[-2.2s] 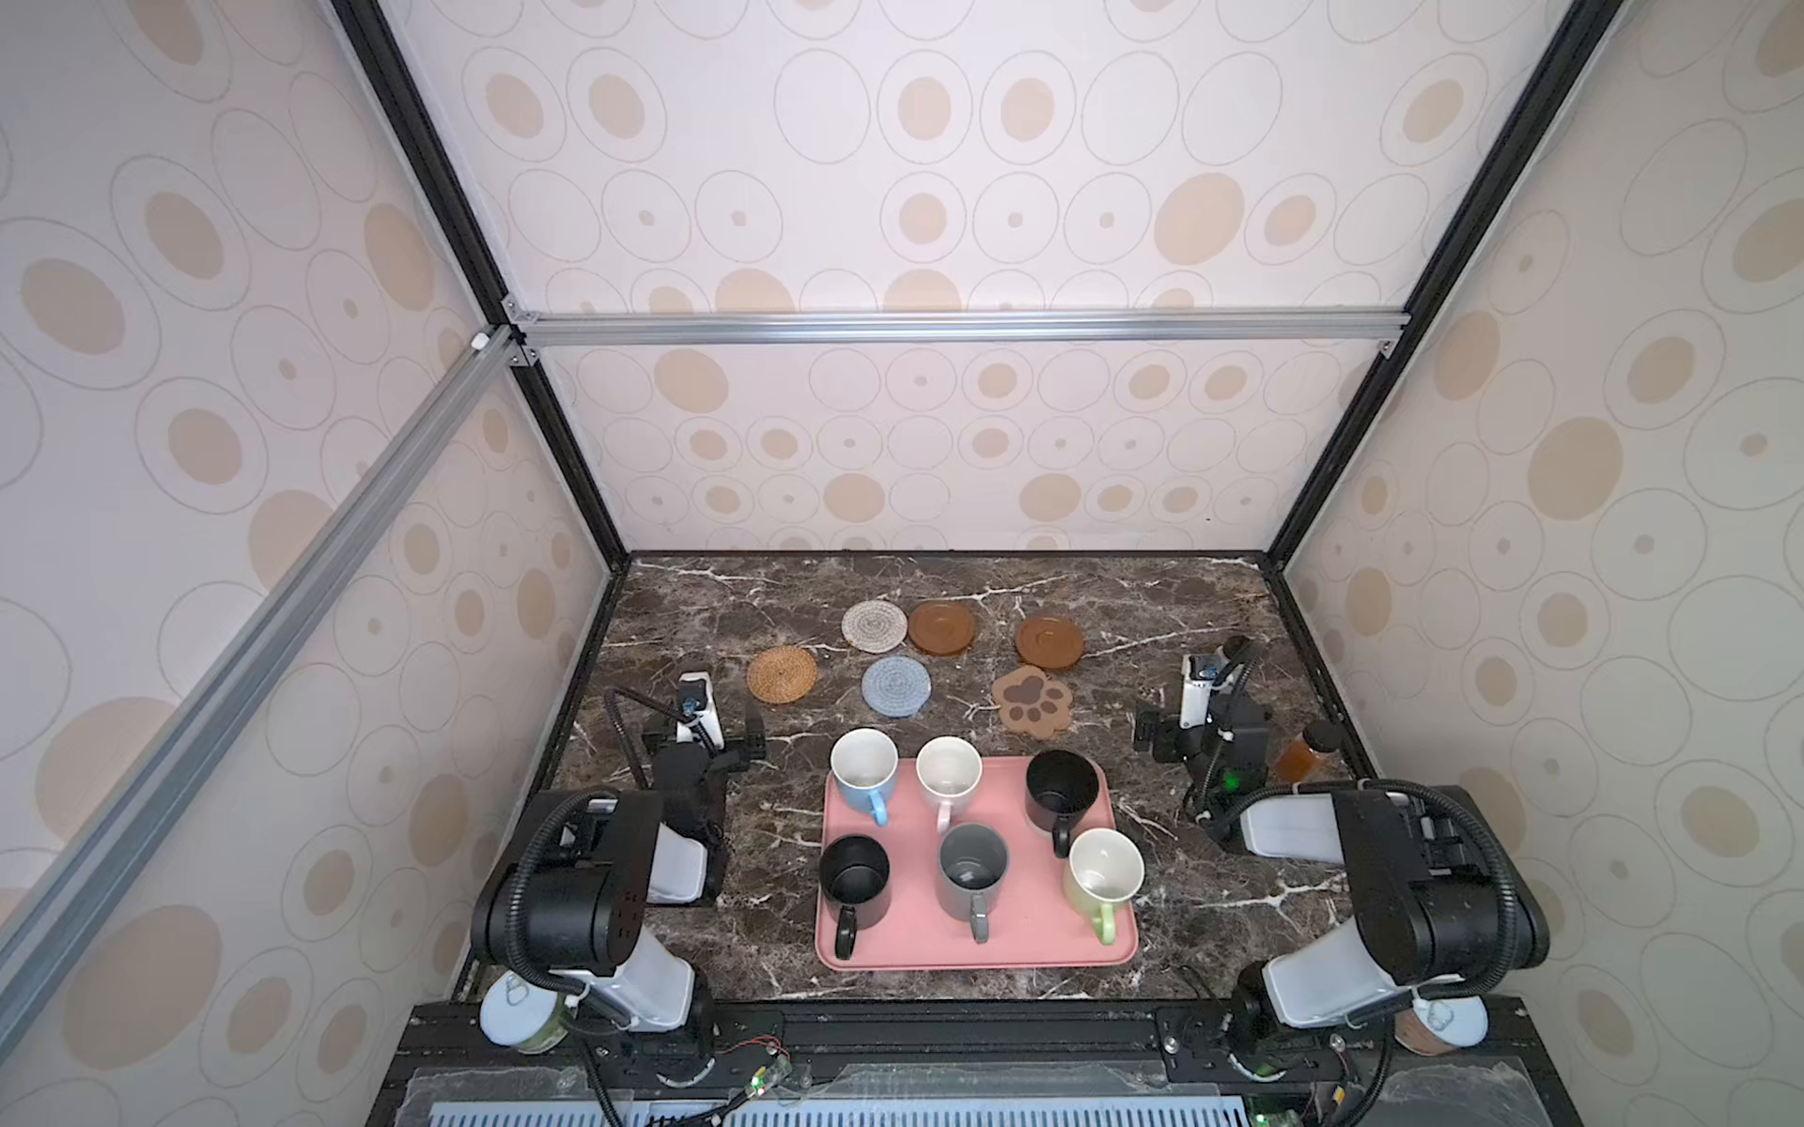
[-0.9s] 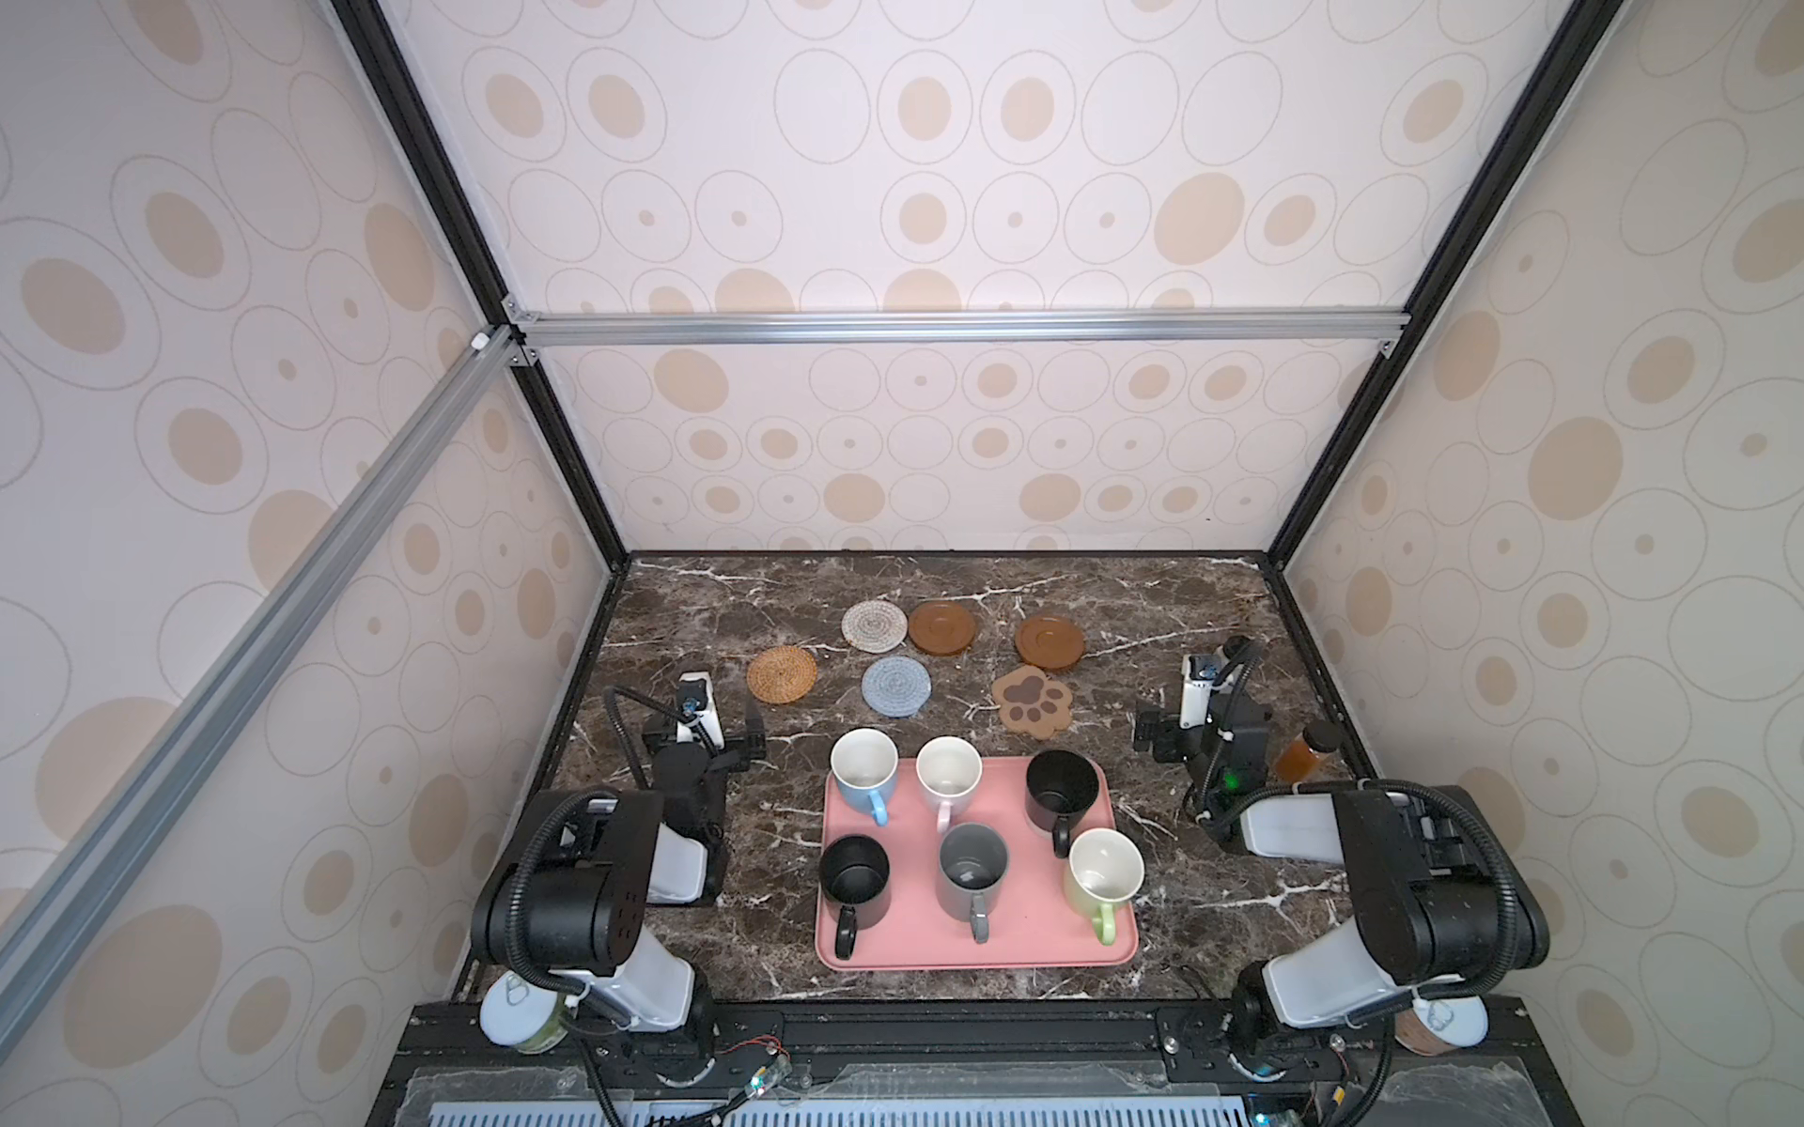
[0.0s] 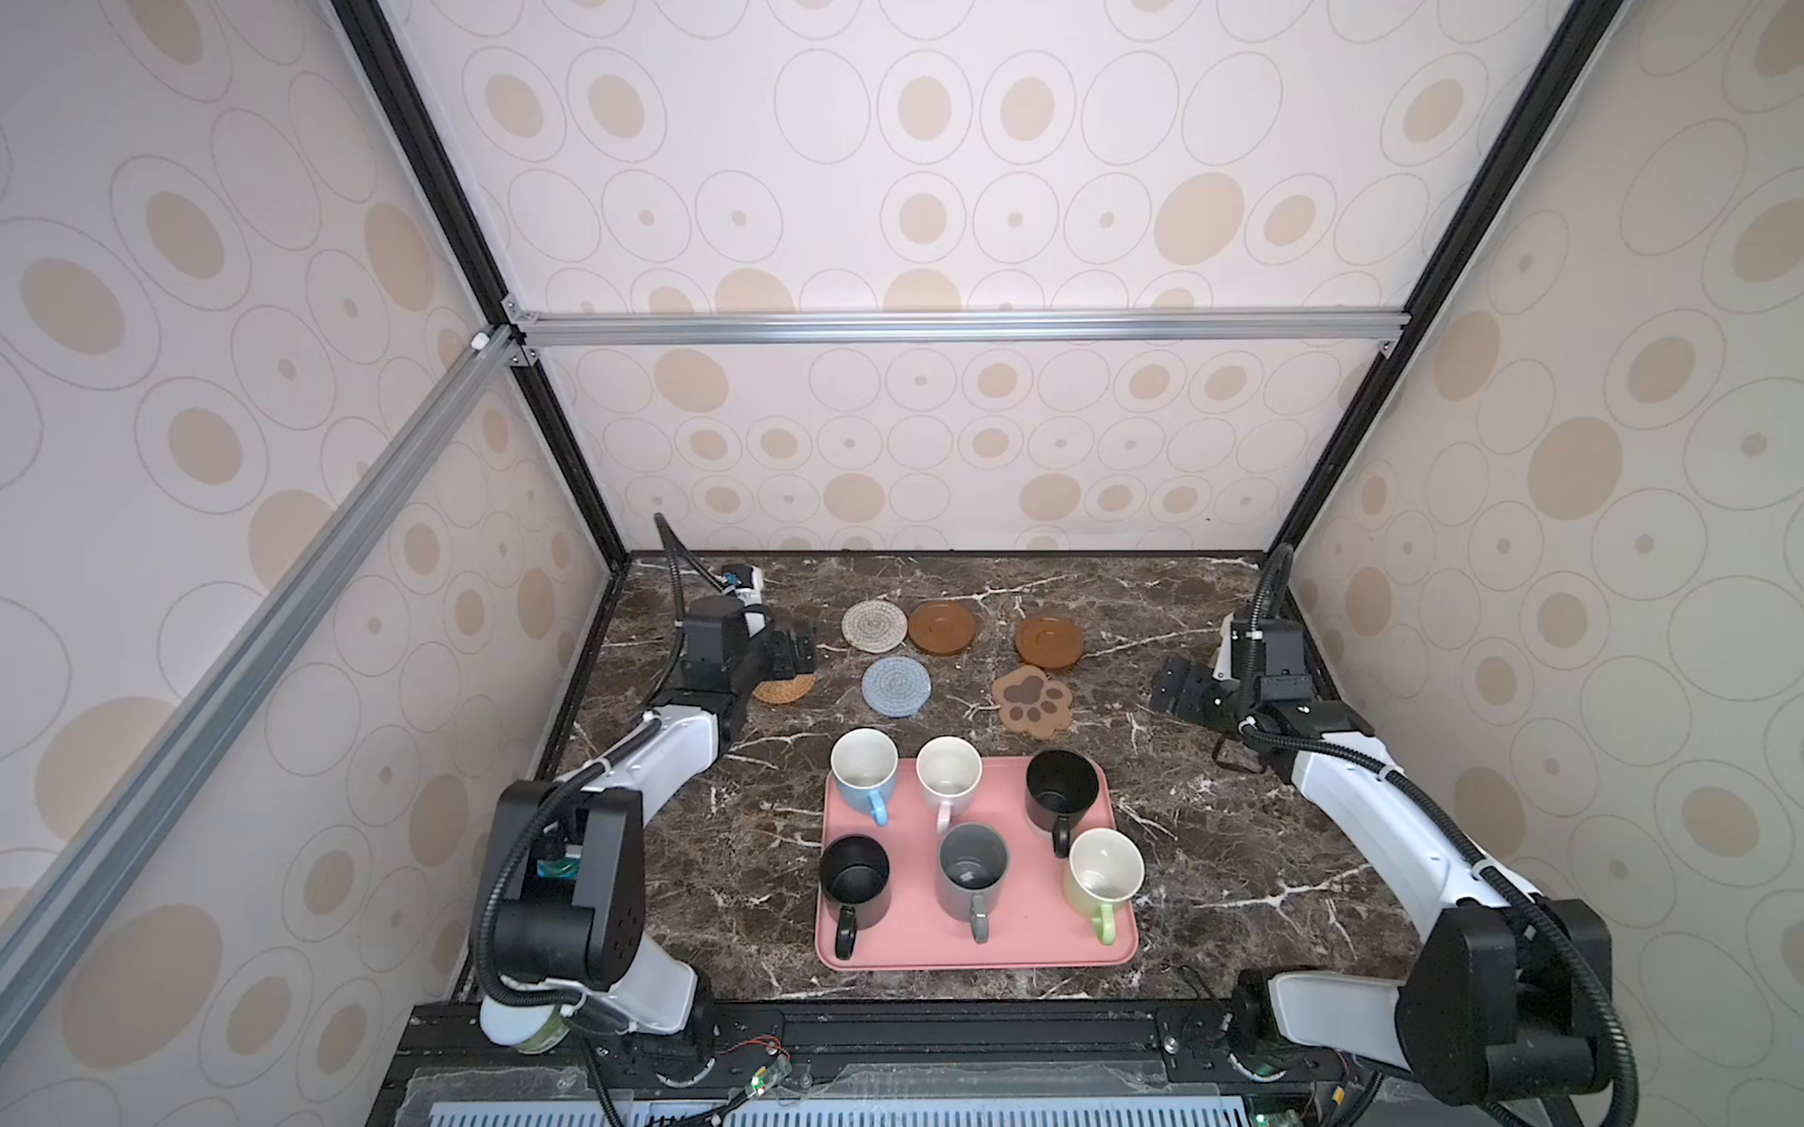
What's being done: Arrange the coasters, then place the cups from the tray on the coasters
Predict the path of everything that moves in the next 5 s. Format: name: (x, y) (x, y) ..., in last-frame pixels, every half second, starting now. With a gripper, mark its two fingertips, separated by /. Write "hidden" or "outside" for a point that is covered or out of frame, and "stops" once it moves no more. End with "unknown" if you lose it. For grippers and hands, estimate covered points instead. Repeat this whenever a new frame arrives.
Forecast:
woven tan coaster: (781, 673) (781, 673) (778, 674) (761, 675) (744, 671) (744, 671) (744, 671) hidden hidden hidden hidden
off-white round coaster: (874, 625) (874, 625) (874, 625) (874, 625) (874, 625) (874, 625) (874, 625) (871, 628) (851, 649) (827, 672) (825, 674)
left gripper: (812, 637)/(815, 668) (843, 636)/(843, 670) (850, 632)/(849, 665) (837, 633)/(835, 667) (826, 623)/(823, 657) (866, 586)/(865, 620) (902, 569)/(902, 603) (922, 594)/(922, 629) (906, 615)/(904, 652) (889, 638)/(889, 675) (887, 640)/(887, 677)
right gripper: (1161, 668)/(1153, 702) (1129, 691)/(1122, 725) (1104, 706)/(1098, 740) stops

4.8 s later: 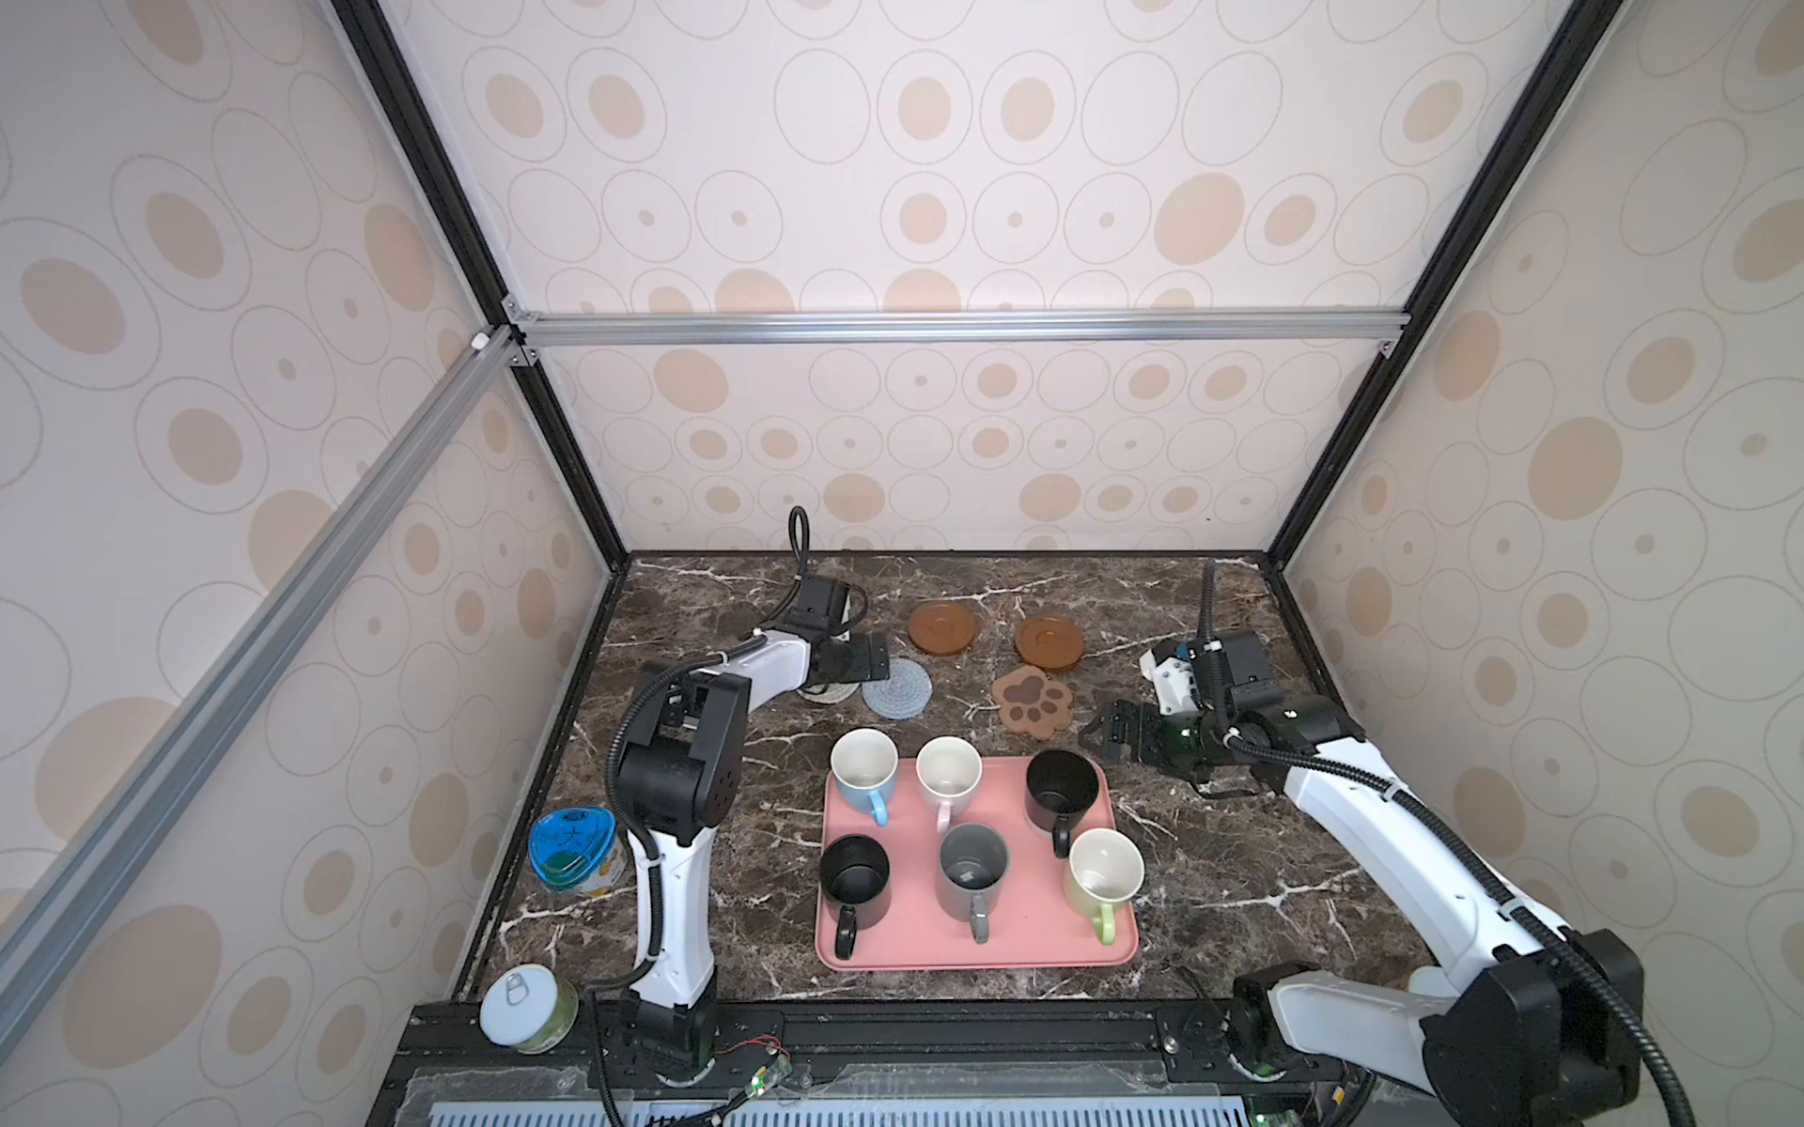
left gripper: (888, 640)/(888, 676) (887, 641)/(887, 677) (885, 642)/(885, 679) (881, 640)/(881, 677) (882, 629)/(882, 665) (882, 636)/(882, 673) (882, 637)/(882, 674) (884, 635)/(884, 671) (885, 634)/(885, 671) (885, 626)/(885, 663) (930, 620)/(925, 657)

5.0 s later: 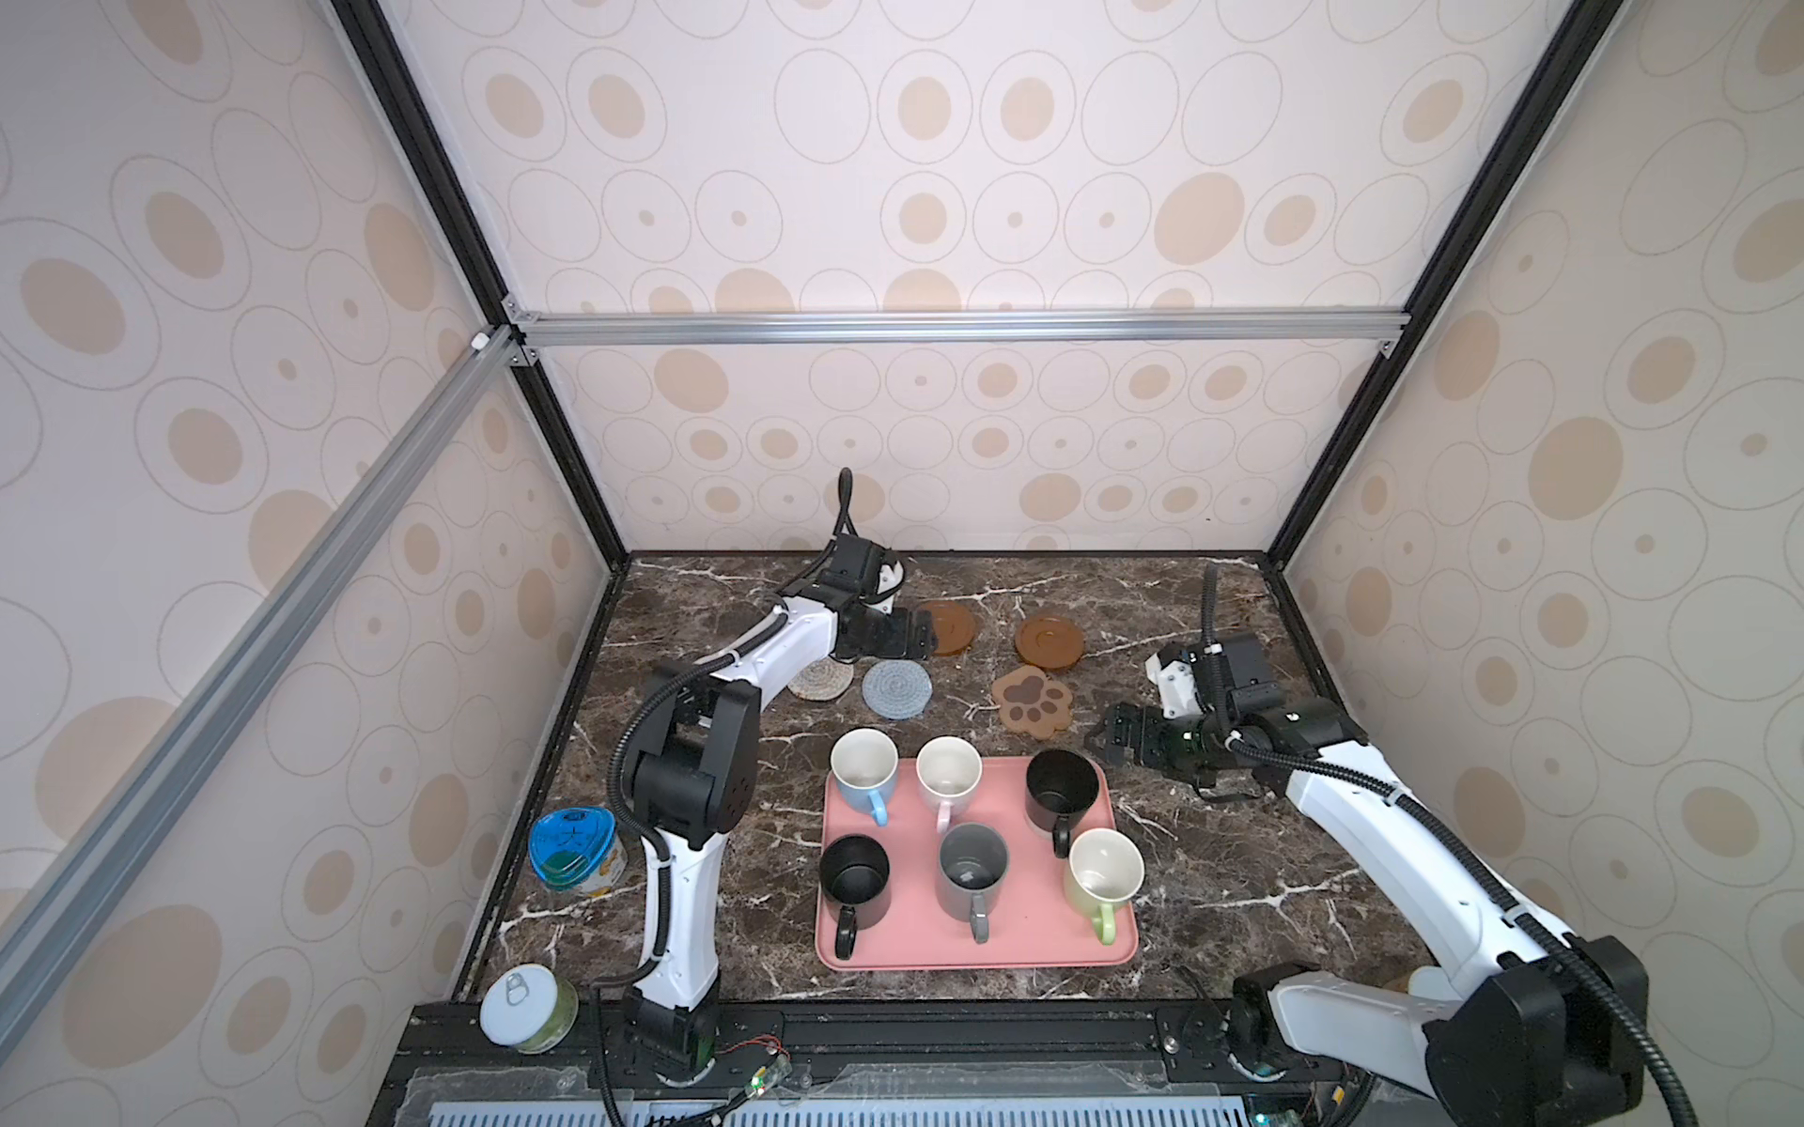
left gripper: (933, 620)/(927, 656) (958, 662)/(945, 693) (958, 659)/(947, 690) (956, 657)/(945, 688) (953, 658)/(943, 690) (951, 659)/(942, 693) (952, 659)/(942, 693) (953, 668)/(942, 702) (955, 659)/(945, 694) (957, 645)/(950, 681) (937, 635)/(932, 673)
right gripper: (1094, 710)/(1088, 744) (1095, 711)/(1090, 745) (1100, 715)/(1095, 749) (1092, 711)/(1087, 745) (1104, 703)/(1099, 738) (1121, 695)/(1116, 731) (1127, 691)/(1123, 727) (1127, 690)/(1125, 727) (1118, 685)/(1114, 721) (1106, 678)/(1101, 714) (1076, 649)/(1076, 686)

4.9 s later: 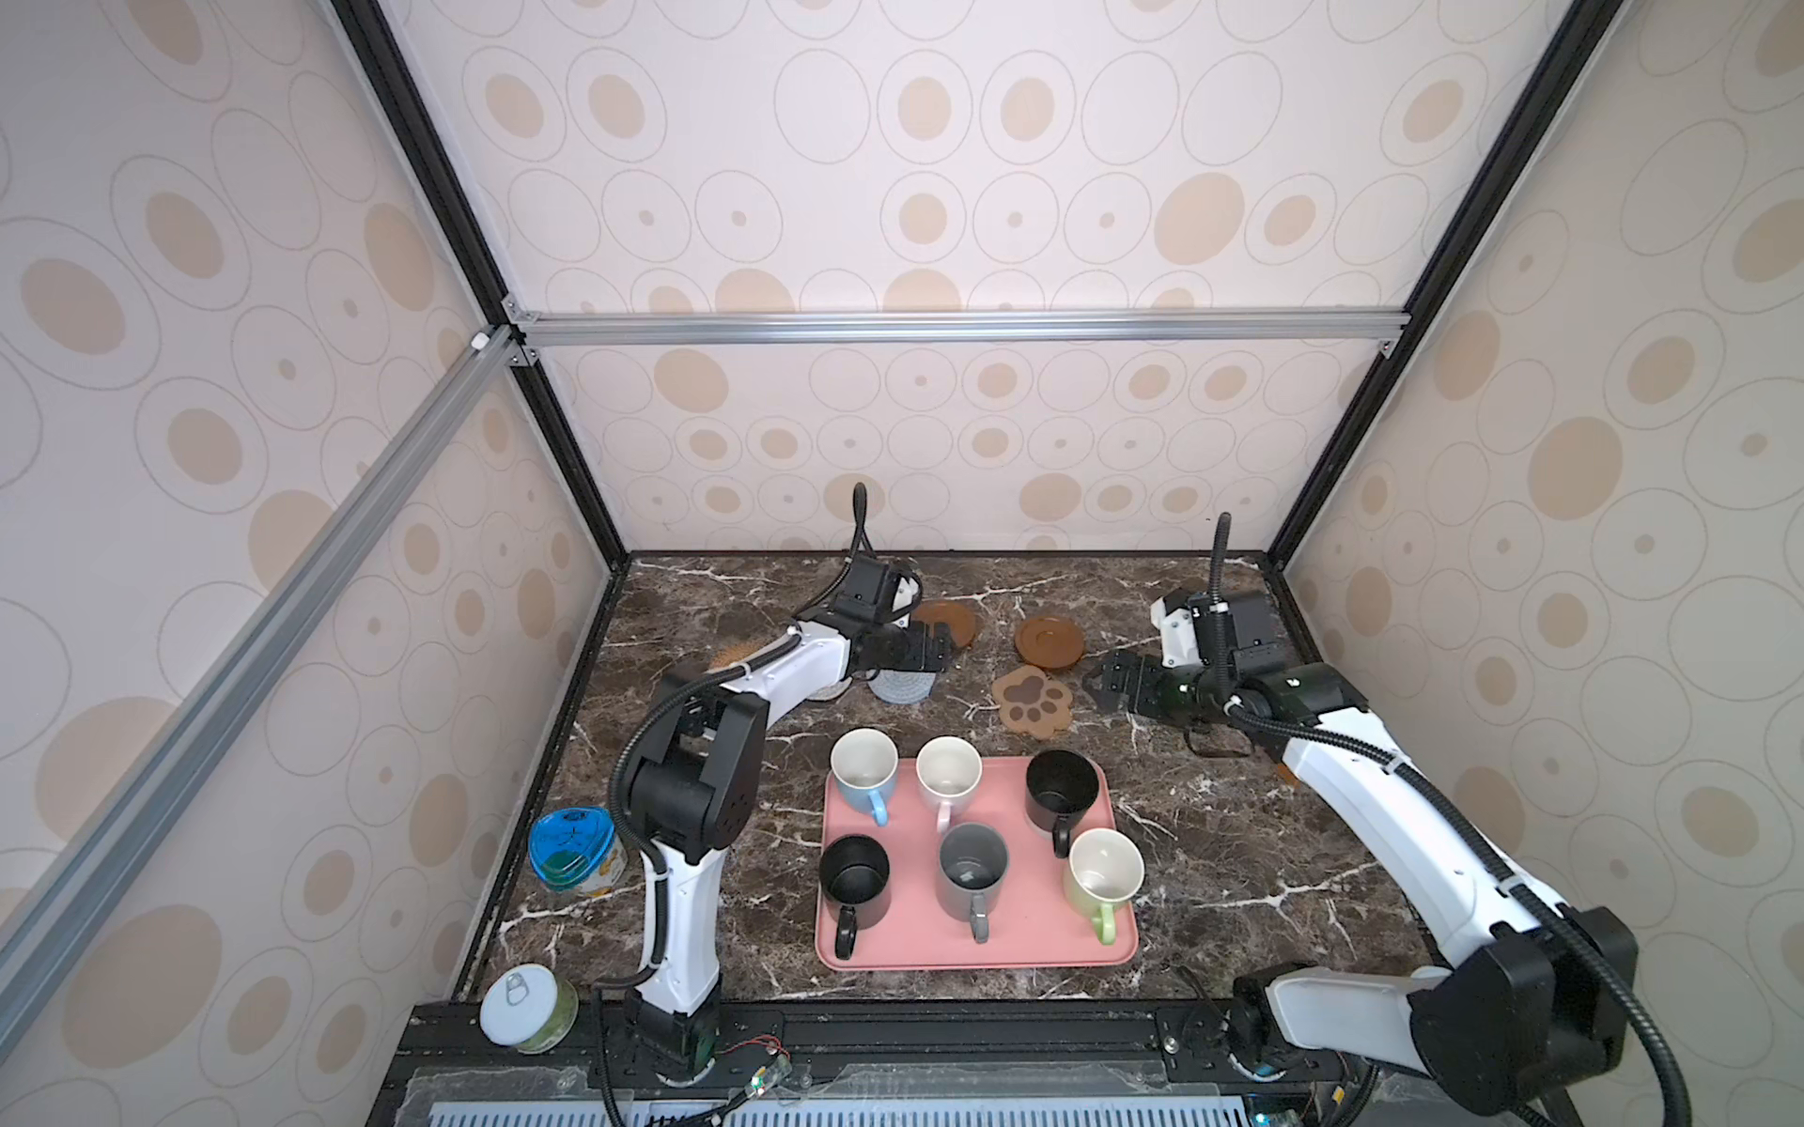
brown wooden round coaster: (942, 625) (942, 625) (942, 625) (942, 625) (958, 640) (981, 651) (986, 661) (987, 675) stops
left gripper: (950, 631)/(944, 671) (885, 651)/(885, 685) (885, 673)/(882, 707) stops
right gripper: (1091, 659)/(1085, 696) (1015, 606)/(1037, 645) (939, 580)/(973, 628) (925, 583)/(958, 631) (933, 597)/(970, 642) (942, 611)/(981, 654) (936, 627)/(984, 664) (933, 647)/(984, 678) stops

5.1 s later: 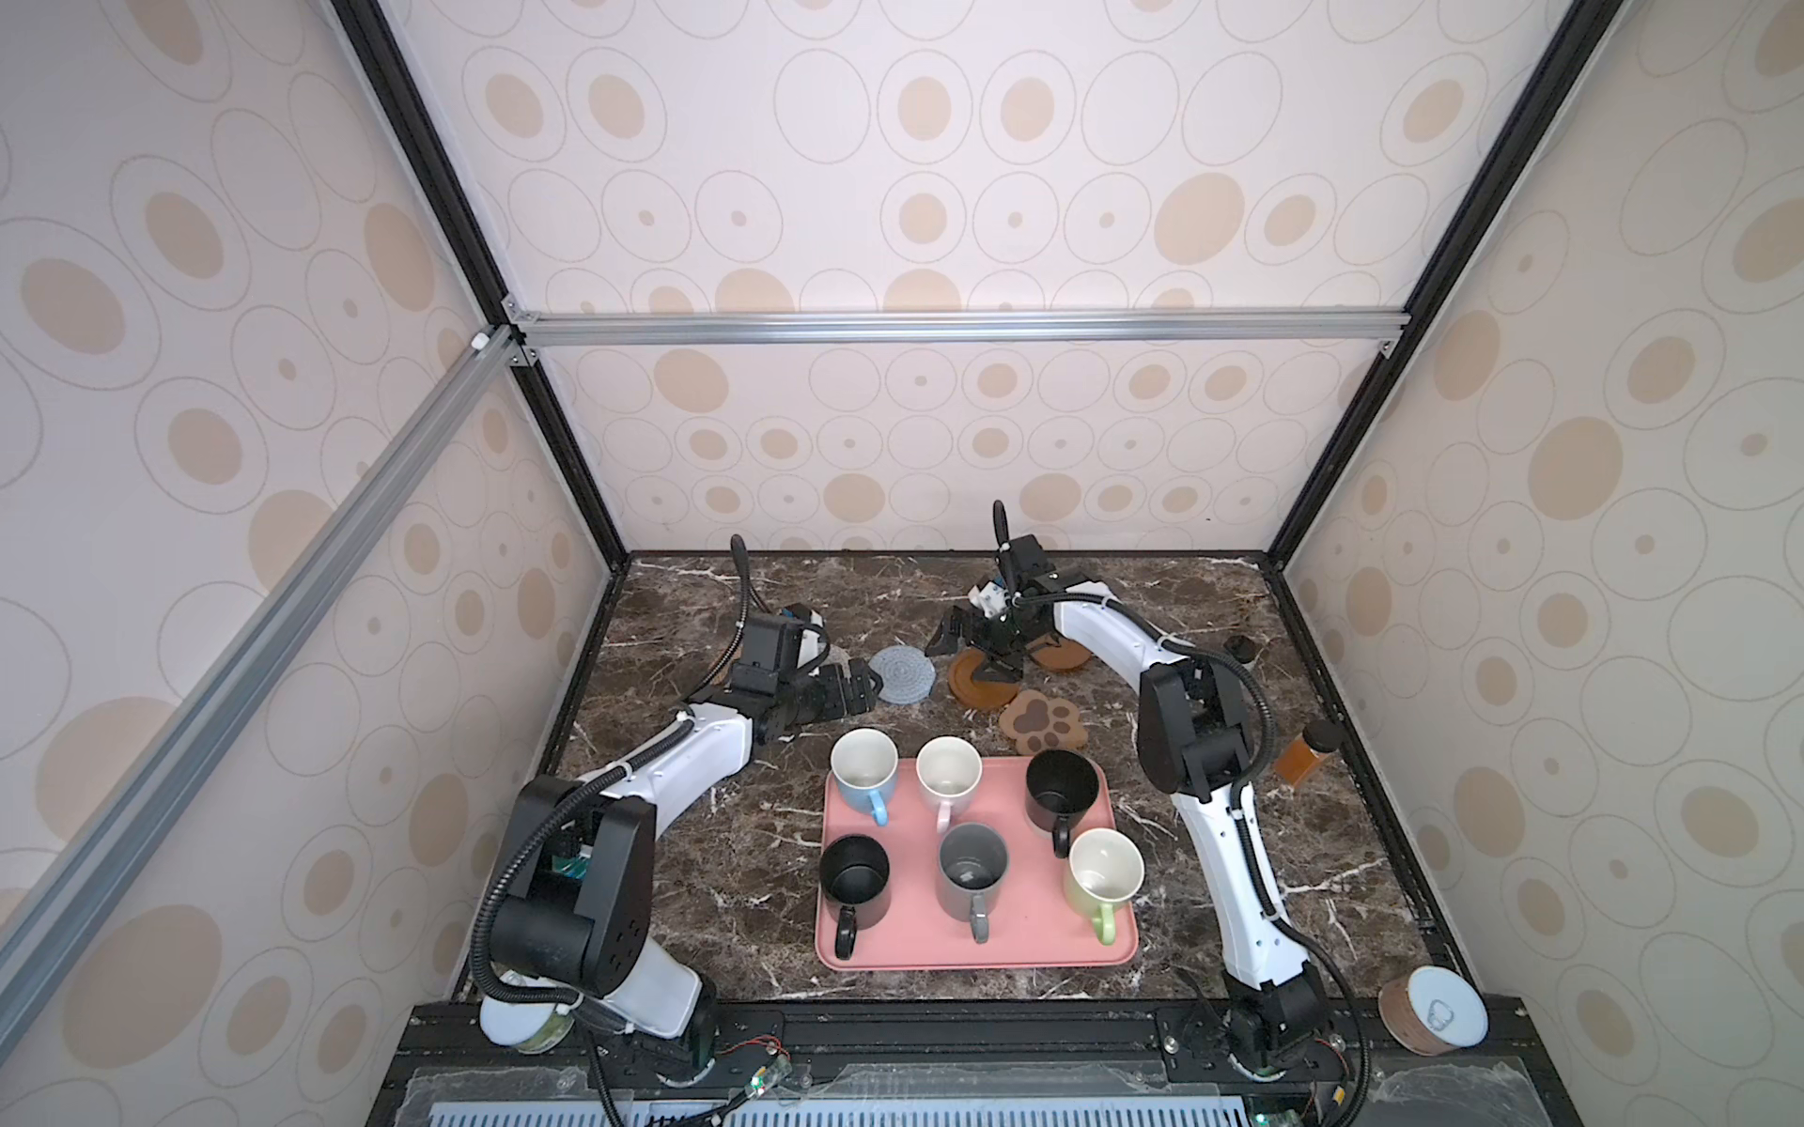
right gripper: (930, 640)/(975, 676) (930, 631)/(973, 671) (939, 618)/(980, 657) (960, 599)/(1001, 637) (966, 598)/(1005, 638) (957, 601)/(997, 640) (953, 604)/(993, 643) (952, 603)/(990, 641) (938, 583)/(972, 625) (924, 594)/(960, 636) (924, 597)/(958, 642)

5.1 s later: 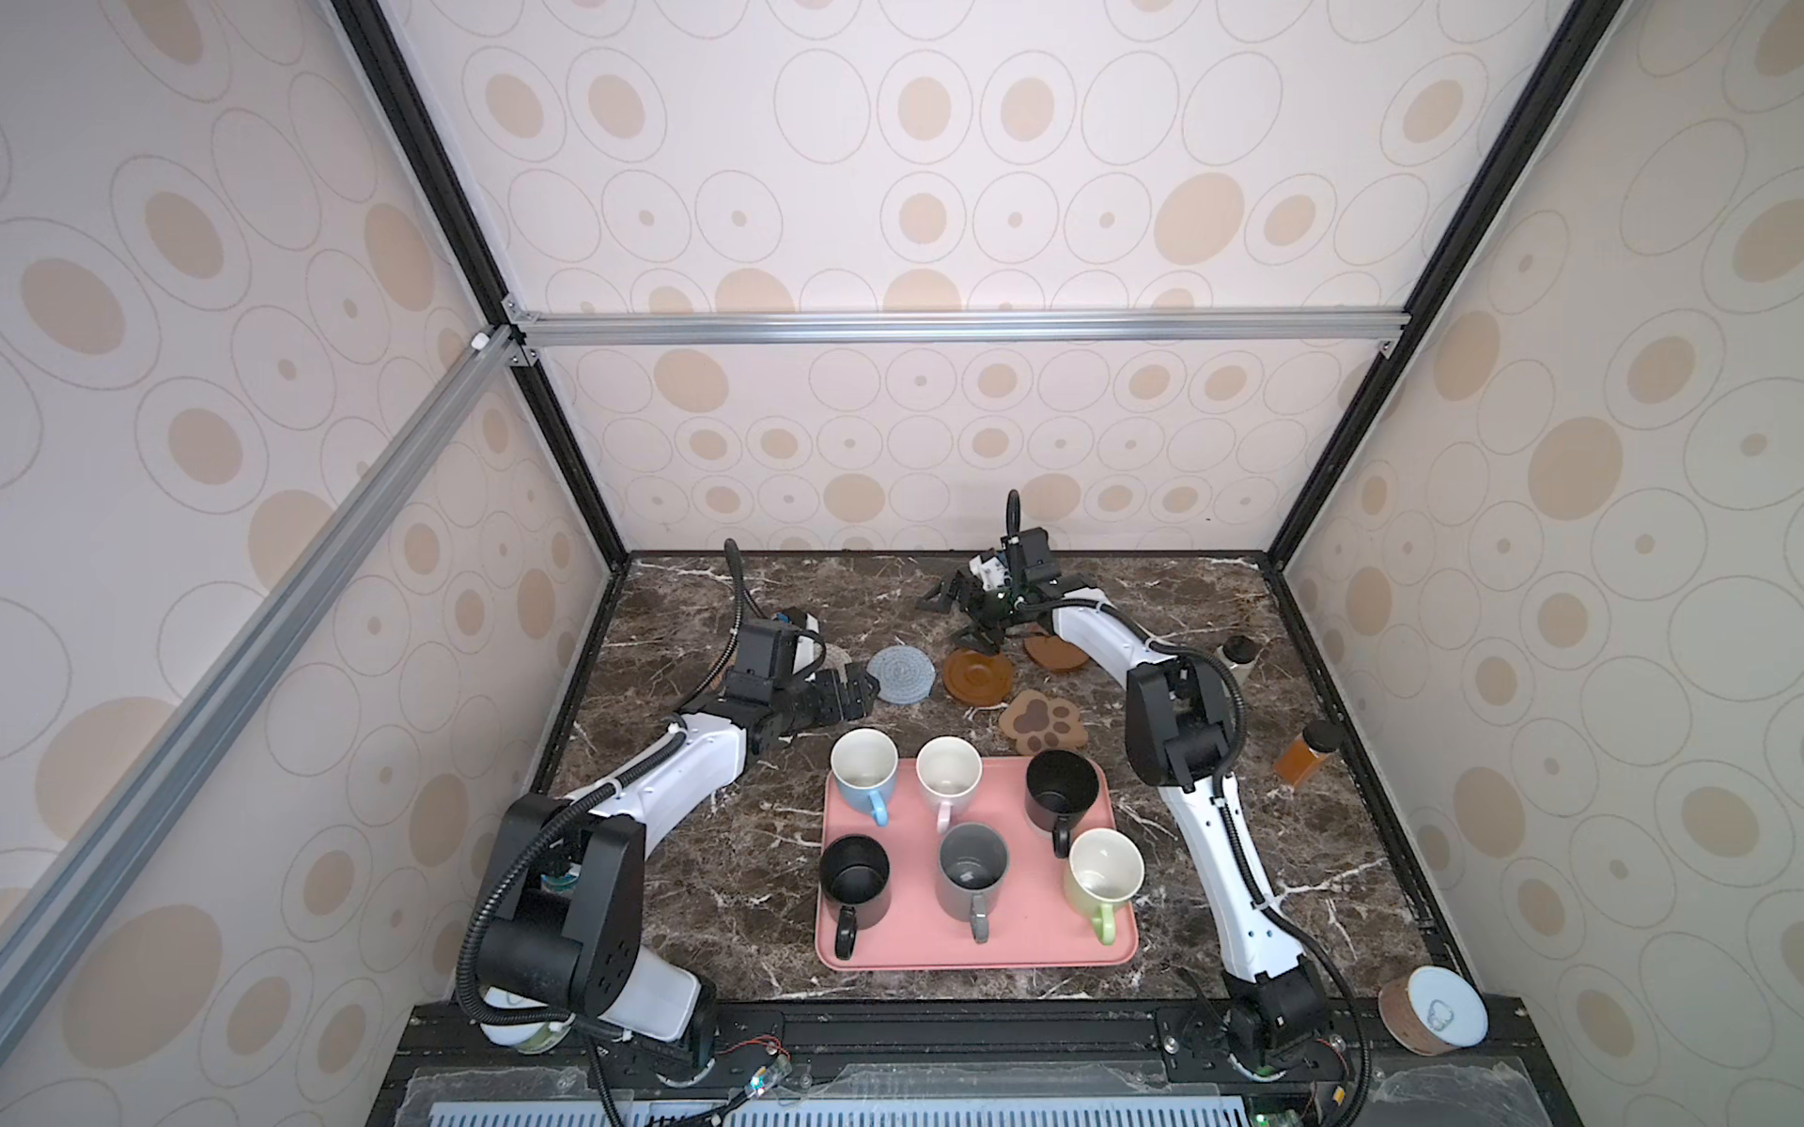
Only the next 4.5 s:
paw-shaped coaster: (1043, 724) (1043, 724) (1043, 724) (1043, 724) (1043, 725) (1046, 727) (1058, 725) (1074, 722) stops
right gripper: (925, 597)/(958, 642) (936, 592)/(971, 632) (964, 588)/(1006, 614) (1001, 691)/(1072, 681) (1000, 720)/(1075, 694) (999, 735)/(1069, 707) (1011, 729)/(1083, 703) (1033, 723)/(1108, 703) (1048, 717)/(1126, 708) (1031, 698)/(1113, 698)

